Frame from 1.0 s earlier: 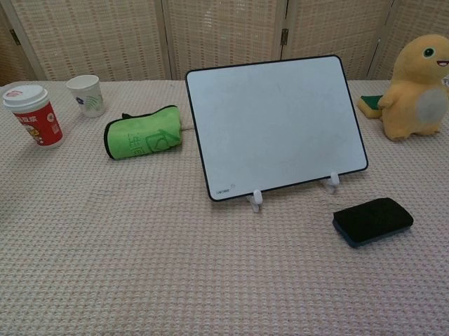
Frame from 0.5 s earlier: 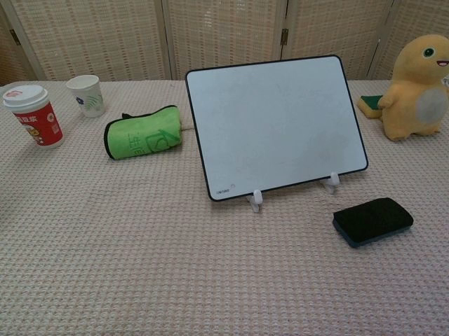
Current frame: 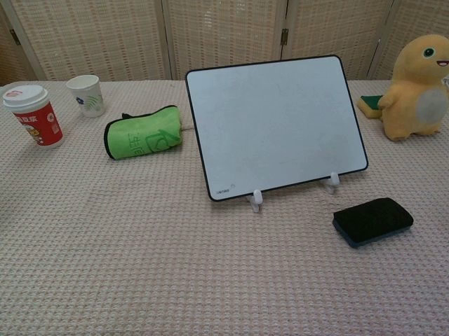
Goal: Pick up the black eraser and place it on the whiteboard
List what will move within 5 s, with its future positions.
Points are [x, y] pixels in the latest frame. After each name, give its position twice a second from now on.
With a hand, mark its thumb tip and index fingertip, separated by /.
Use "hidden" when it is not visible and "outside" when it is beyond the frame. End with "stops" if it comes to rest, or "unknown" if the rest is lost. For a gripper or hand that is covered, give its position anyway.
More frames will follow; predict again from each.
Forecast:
black eraser: [373, 222] [373, 222] [373, 222] [373, 222] [373, 221] [375, 206] [367, 140] [333, 103] [315, 103] [307, 108] [307, 108]
five-fingered robot hand: outside [441, 257]/[384, 197] [409, 247]/[362, 196] [397, 242]/[357, 198] [392, 238]/[361, 203] [391, 221]/[370, 190] [378, 158]/[366, 122] [340, 121]/[334, 87] [323, 120]/[323, 83] [317, 123]/[328, 78] outside

